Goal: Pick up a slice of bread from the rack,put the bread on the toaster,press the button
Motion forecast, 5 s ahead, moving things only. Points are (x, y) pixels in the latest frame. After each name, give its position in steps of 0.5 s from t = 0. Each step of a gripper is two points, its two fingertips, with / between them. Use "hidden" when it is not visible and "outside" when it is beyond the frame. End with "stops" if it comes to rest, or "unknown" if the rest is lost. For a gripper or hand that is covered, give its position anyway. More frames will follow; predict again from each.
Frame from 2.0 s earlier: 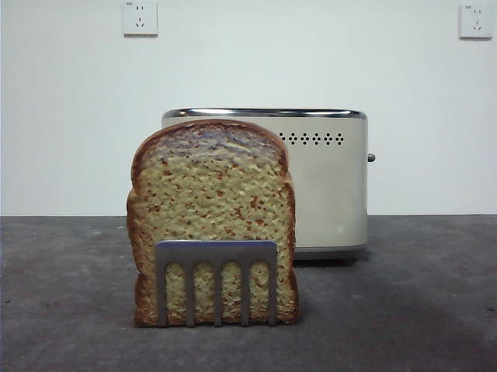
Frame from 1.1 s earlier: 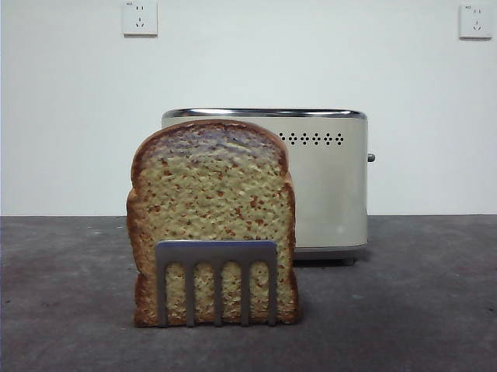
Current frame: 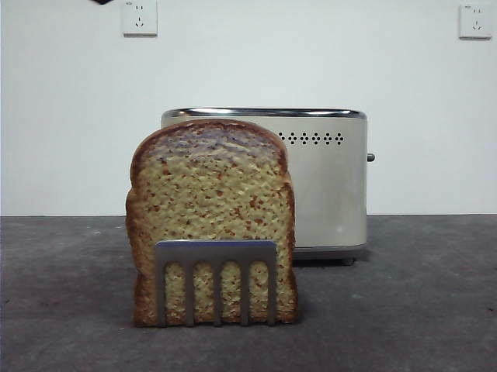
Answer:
slice of bread: (213, 223) (213, 223) (213, 223) (213, 223) (218, 219) (248, 39) (233, 1) (243, 17) (257, 45) (260, 76) (261, 118)
left gripper: (101, 3)/(107, 0) (167, 96)/(168, 91) (198, 151)/(202, 144) (200, 154)/(201, 151) (205, 149)/(207, 146) outside outside outside (245, 9)/(246, 9) (248, 40)/(249, 38) (253, 84)/(254, 82)

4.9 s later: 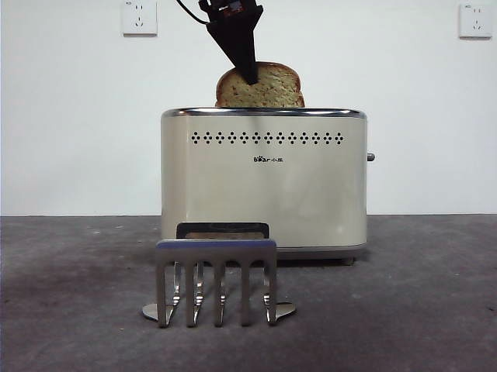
slice of bread: (260, 118) (264, 120) (264, 120) (264, 120) (264, 120) (264, 131) (264, 155) (264, 160) (264, 160) (264, 159) (264, 143)
gray toaster lever: (371, 157) (371, 157) (371, 157) (371, 157) (371, 157) (371, 166) (371, 194) (370, 199) (370, 199) (370, 195) (371, 178)
right gripper: outside outside outside (374, 104)/(377, 107) (365, 137)/(367, 140) (364, 157)/(367, 161) (364, 183)/(366, 187) (363, 189)/(366, 193) (363, 189)/(366, 193) (364, 185)/(366, 189) (369, 143)/(371, 147)

